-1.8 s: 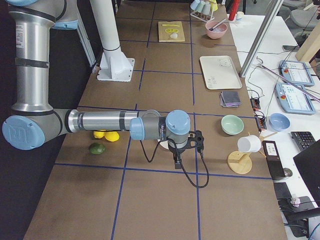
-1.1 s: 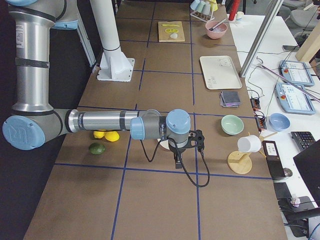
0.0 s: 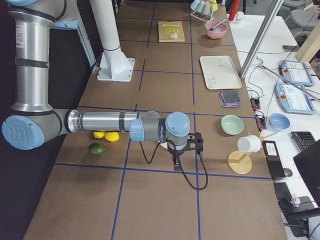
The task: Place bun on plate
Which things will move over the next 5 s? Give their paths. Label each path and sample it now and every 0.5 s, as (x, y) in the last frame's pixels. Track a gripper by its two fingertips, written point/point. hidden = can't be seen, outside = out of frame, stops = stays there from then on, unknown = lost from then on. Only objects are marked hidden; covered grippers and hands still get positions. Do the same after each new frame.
round cream plate: (173, 136) (173, 136) (173, 136) (173, 136) (173, 136) (173, 136) (173, 136) (174, 131) (178, 114) (181, 98) (183, 84)
right gripper: (177, 170)/(177, 166) (177, 166)/(177, 161) (176, 160)/(176, 156) (174, 158)/(174, 153) (172, 158)/(172, 154) (170, 158)/(170, 154) (170, 157)/(170, 154) (170, 150)/(171, 148) (173, 133)/(173, 130) (175, 115)/(176, 113) (175, 100)/(176, 98)

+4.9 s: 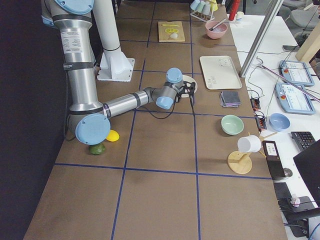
round cream plate: (184, 86) (179, 80) (174, 74) (171, 71) stops
right gripper: (177, 102)/(178, 100) (171, 93)/(172, 91) (165, 84)/(167, 83) (164, 80)/(166, 79) (168, 81)/(168, 79) (172, 82)/(171, 79) (182, 89)/(181, 86) (187, 100)/(187, 96) (189, 105)/(189, 101) (189, 108)/(190, 105) (190, 111)/(190, 108)
left gripper: outside outside outside outside outside outside (174, 17)/(174, 14) (172, 27)/(172, 24) (172, 32)/(172, 29) (172, 35)/(172, 33) (173, 38)/(173, 36)

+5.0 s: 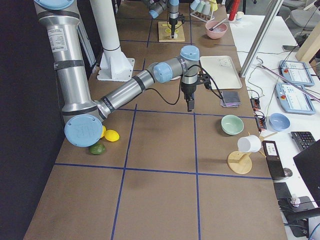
small white bun: (174, 35) (174, 35) (174, 35) (174, 35) (175, 34) (176, 33) (173, 49) (171, 58) (171, 63) (171, 68) (170, 70)
right gripper: (190, 112)/(190, 108) (190, 112)/(191, 108) (190, 112)/(191, 108) (190, 112)/(191, 108) (190, 113)/(191, 110) (190, 114)/(190, 111) (188, 127)/(190, 124) (187, 138)/(189, 135) (185, 149)/(187, 145) (184, 159)/(186, 155) (183, 166)/(184, 162)
left gripper: (173, 38)/(173, 36) (173, 38)/(173, 36) (173, 38)/(173, 36) (173, 37)/(173, 35) (174, 36)/(174, 34) (174, 34)/(175, 32) (172, 50)/(172, 48) (170, 60)/(170, 57) (170, 65)/(170, 62) (170, 70)/(170, 67) (172, 68)/(172, 65)

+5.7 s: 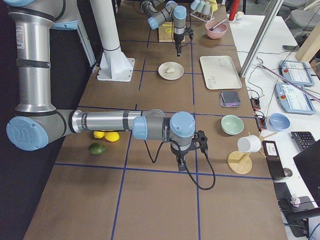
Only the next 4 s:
left gripper: (178, 56)/(179, 53) (181, 39)/(182, 37) (185, 22)/(185, 20) (186, 13)/(186, 11) outside outside outside outside outside

